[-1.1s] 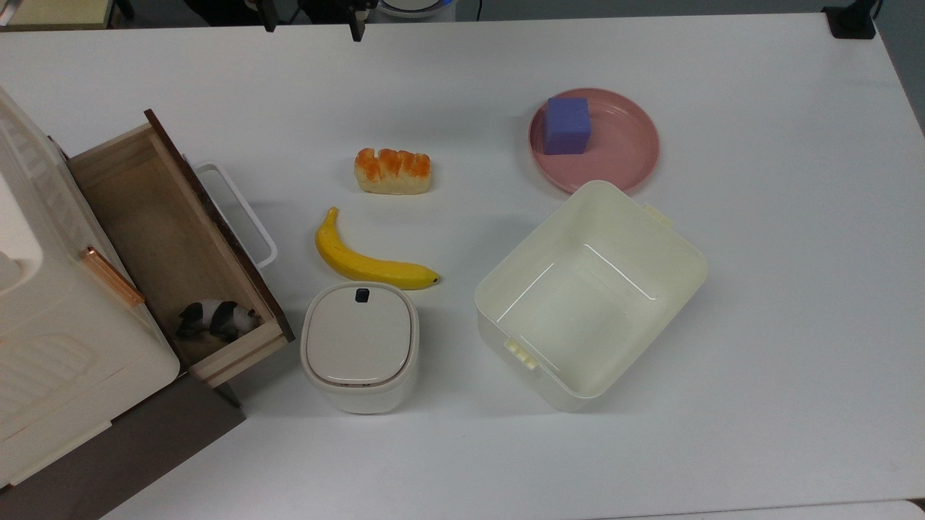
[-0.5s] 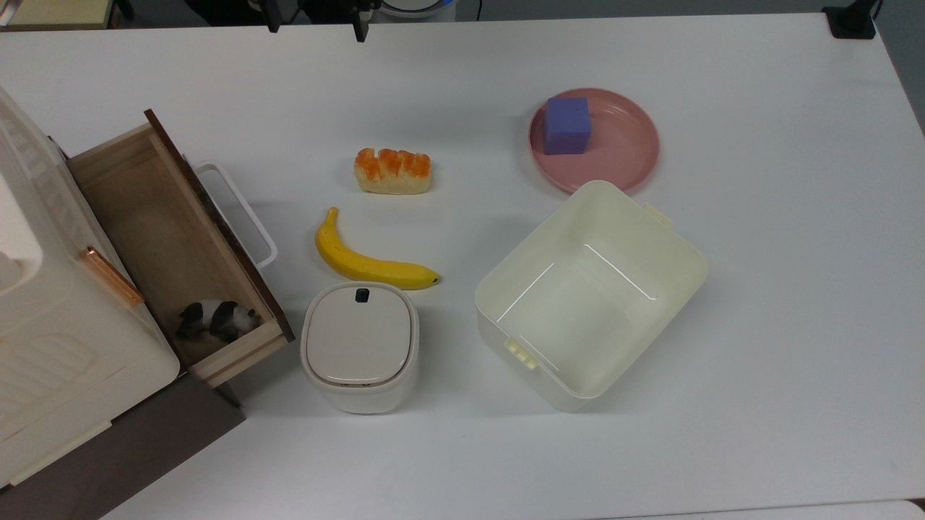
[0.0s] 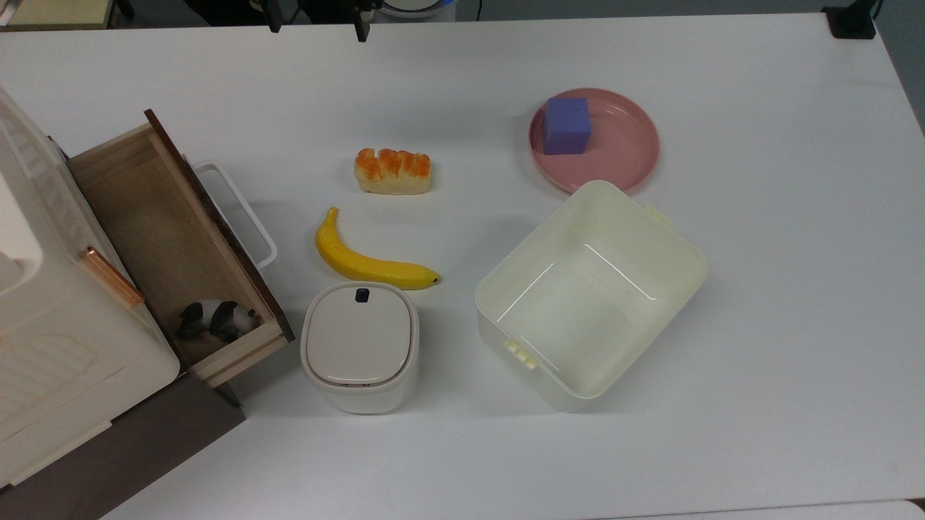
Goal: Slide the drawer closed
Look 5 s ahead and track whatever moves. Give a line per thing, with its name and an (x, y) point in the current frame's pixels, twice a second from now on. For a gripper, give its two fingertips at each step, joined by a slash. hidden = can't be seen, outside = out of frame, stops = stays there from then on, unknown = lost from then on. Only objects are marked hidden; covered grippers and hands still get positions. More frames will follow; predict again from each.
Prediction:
wooden drawer with white handle: (165, 256) (165, 256) (165, 256) (165, 256) (165, 256) (165, 256) (157, 259) (129, 274) (94, 295) (88, 298) (87, 299)
black and white toy panda: (217, 321) (217, 321) (217, 321) (217, 321) (217, 321) (217, 321) (208, 324) (178, 340) hidden hidden hidden
gripper: (281, 29)/(360, 37) (283, 27)/(361, 35) (283, 28)/(361, 36) (264, 29)/(335, 39) (284, 96)/(294, 99) (275, 146)/(276, 147) (256, 206)/(257, 207) (215, 220)/(215, 221) (167, 234)/(167, 235) (157, 238)/(157, 239) (232, 216)/(232, 216)

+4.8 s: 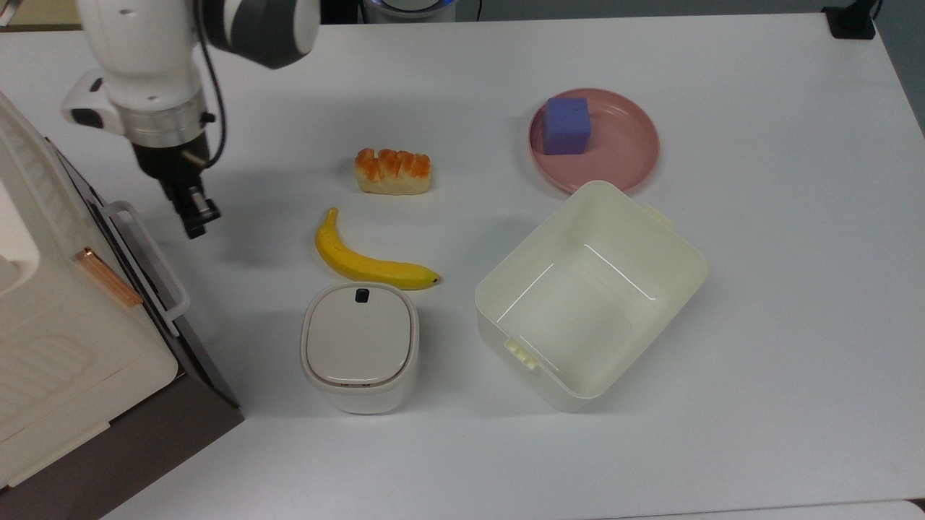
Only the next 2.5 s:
gripper: (190, 236)/(190, 236) (290, 140)/(290, 141) (340, 31)/(344, 32) outside outside outside/(340, 5)

